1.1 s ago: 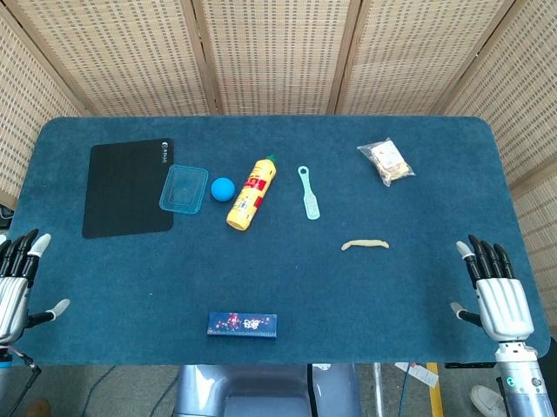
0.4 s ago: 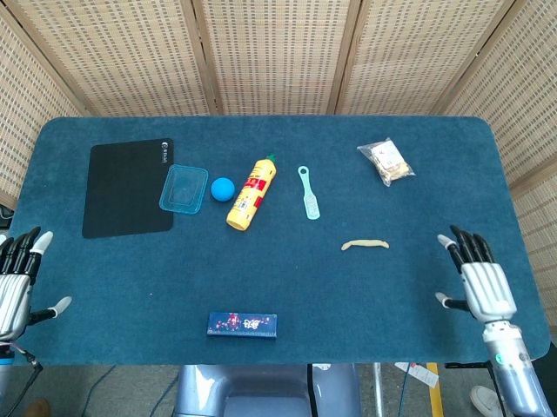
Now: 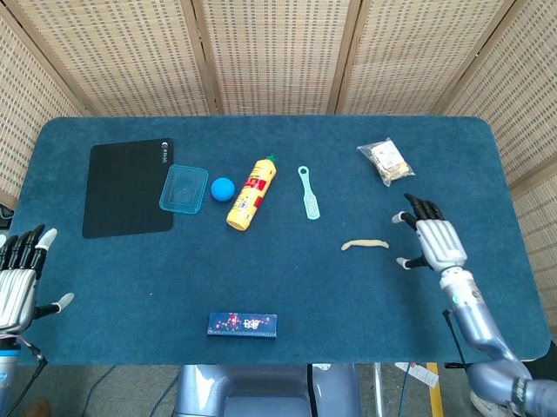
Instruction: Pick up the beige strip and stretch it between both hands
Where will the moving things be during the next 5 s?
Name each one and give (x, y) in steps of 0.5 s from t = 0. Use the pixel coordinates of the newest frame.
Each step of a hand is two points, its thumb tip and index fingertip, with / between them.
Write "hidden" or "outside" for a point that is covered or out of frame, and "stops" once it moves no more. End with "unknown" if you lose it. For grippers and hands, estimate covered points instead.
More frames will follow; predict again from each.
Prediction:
beige strip: (365, 243) (365, 243) (365, 243) (365, 243) (365, 243) (357, 244) (333, 239) (292, 237) (262, 237) (263, 237) (268, 240)
left robot hand: (72, 295)/(56, 230) (72, 290)/(56, 226) (74, 290)/(58, 226) (75, 291)/(60, 227) (76, 292)/(62, 227) (78, 291)/(65, 227) (94, 276)/(89, 213) (134, 257)/(143, 209) (182, 251)/(198, 222) (216, 255)/(229, 235) (233, 254)/(244, 239)
right robot hand: (398, 260)/(393, 221) (374, 251)/(372, 227) (373, 249)/(372, 235) (378, 248)/(376, 238) (379, 247)/(377, 239) (370, 246)/(368, 239) (348, 240)/(344, 234) (308, 239)/(305, 233) (277, 240)/(275, 234) (278, 240)/(276, 234) (283, 242)/(281, 236)

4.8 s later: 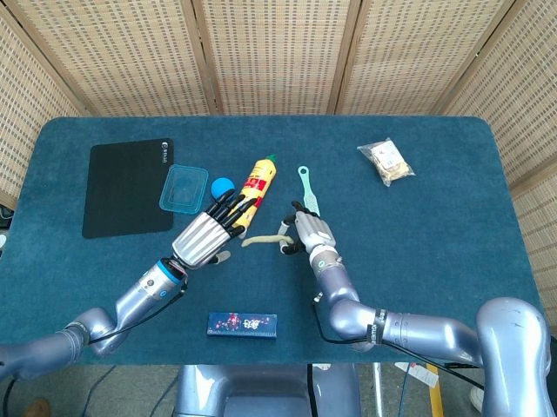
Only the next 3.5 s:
left robot hand: (229, 254)/(242, 236) (239, 254)/(246, 243) (246, 254)/(250, 247) (247, 253)/(250, 247) (247, 250)/(250, 244) (249, 248)/(251, 242) (248, 246)/(250, 240) (223, 234)/(225, 229)
right robot hand: (282, 242)/(280, 235) (284, 243)/(282, 237) (285, 245)/(284, 238) (287, 245)/(285, 239) (288, 246)/(286, 239) (289, 247)/(287, 240) (291, 245)/(289, 238) (300, 238)/(297, 231)

